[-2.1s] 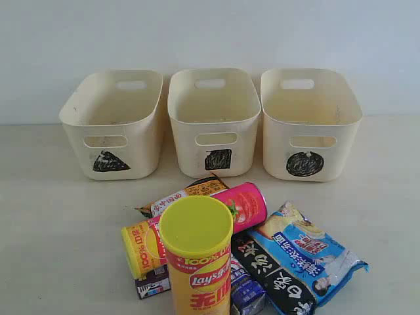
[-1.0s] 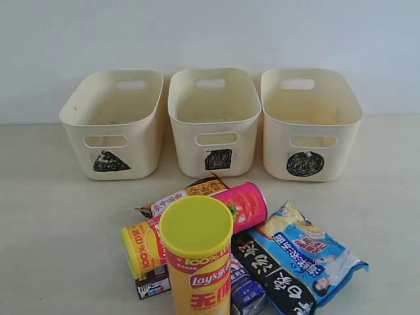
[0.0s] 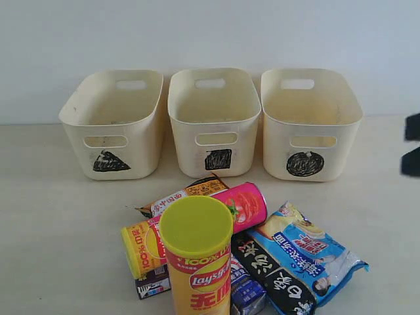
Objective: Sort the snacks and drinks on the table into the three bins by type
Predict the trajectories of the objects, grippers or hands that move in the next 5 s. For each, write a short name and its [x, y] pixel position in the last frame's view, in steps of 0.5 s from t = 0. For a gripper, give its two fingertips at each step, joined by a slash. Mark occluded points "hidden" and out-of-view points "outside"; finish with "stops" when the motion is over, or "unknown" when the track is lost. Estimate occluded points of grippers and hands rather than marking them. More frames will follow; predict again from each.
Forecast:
blue noodle packet: [295, 261] [295, 261] [295, 261] [295, 261] [286, 255] [279, 251] [284, 239] [289, 212] [301, 150] [329, 81] [354, 65]
pink chips can: [194, 229] [194, 229] [194, 229] [194, 229] [192, 228] [190, 226] [189, 227] [182, 226] [182, 228] [188, 233] [188, 233]
robot's right gripper: [407, 165]/[407, 165] [317, 214]/[317, 214] [360, 239]/[369, 254] [347, 247]/[371, 288] [287, 241]/[313, 281] [297, 248]/[306, 258] [302, 249]/[303, 250] [302, 198]/[302, 198] [315, 152]/[315, 152] [351, 60]/[351, 60] [371, 44]/[371, 45]

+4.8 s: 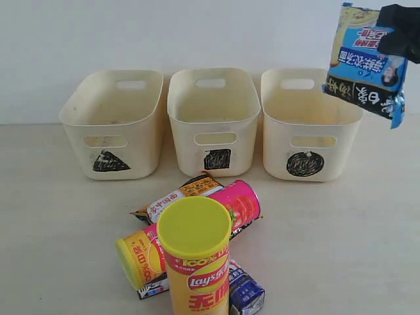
blue noodle packet: [366, 64] [336, 66] [320, 76] [324, 108] [326, 116] stops
robot's right gripper: [382, 47]/[382, 47] [351, 51]/[352, 51] [327, 51]/[327, 51] [327, 37]/[339, 43] [330, 79]/[331, 79] [353, 120]/[353, 120] [388, 114]/[388, 114] outside outside outside outside

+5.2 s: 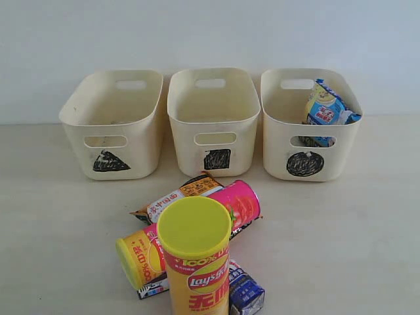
robot's left gripper: outside outside outside outside outside outside outside [10, 145]/[11, 151] [94, 208]/[91, 300] [115, 197]/[131, 272] [146, 243]/[165, 309]

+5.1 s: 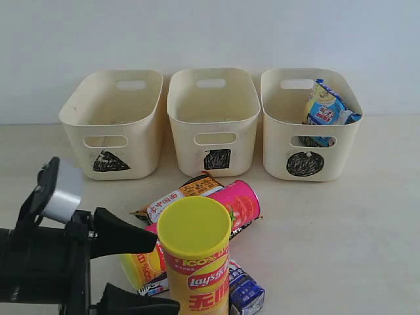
yellow chips can: [197, 268] [198, 267] [197, 240] [152, 126] [65, 23] [81, 35] [99, 48] [114, 73] [120, 93] stops
robot's left gripper: [156, 244]/[175, 309] [188, 235]/[208, 295] [210, 238]/[221, 281] [133, 78]/[164, 104] outside [45, 9]/outside [78, 29]/[113, 26] [101, 61]/[133, 59] [99, 70]/[138, 67] [83, 22]/[130, 18] [61, 13]/[104, 10]

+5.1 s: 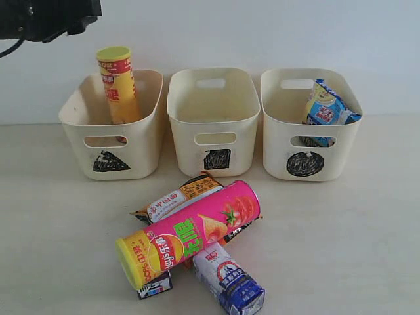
pink chips can: [188, 233] [188, 233] [188, 233] [188, 233] [189, 232] [186, 220] [168, 167] [105, 93] [45, 33] [59, 45] [77, 67]
robot's left gripper: [62, 15]/[95, 12] [91, 53]/[93, 53] [76, 221]/[77, 224] [121, 214]/[135, 263] [147, 209]/[168, 260] [161, 223]/[176, 259] [151, 181]/[167, 219] [42, 79]/[78, 116] [10, 39]/[58, 51] [45, 79]/[83, 70] [70, 91]/[102, 74]

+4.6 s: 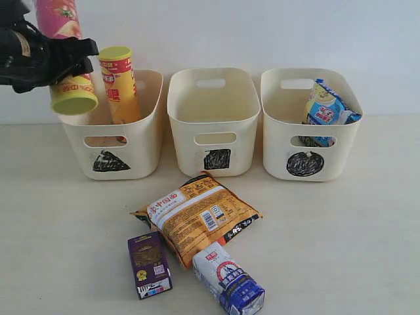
yellow chips can: [121, 96] [121, 96] [129, 94] [138, 94] [142, 93] stops
pink chips can: [64, 50] [81, 71] [105, 112] [113, 126] [116, 131] stops
robot's left gripper: [53, 77]/[89, 66] [72, 97]/[103, 80] [81, 97]/[119, 75] [55, 75]/[58, 74] [75, 96]/[78, 95] [48, 107]/[51, 107] [58, 181]/[60, 183] [44, 176]/[45, 178] [70, 203]/[109, 210] [83, 252]/[142, 236] [113, 271]/[168, 259]

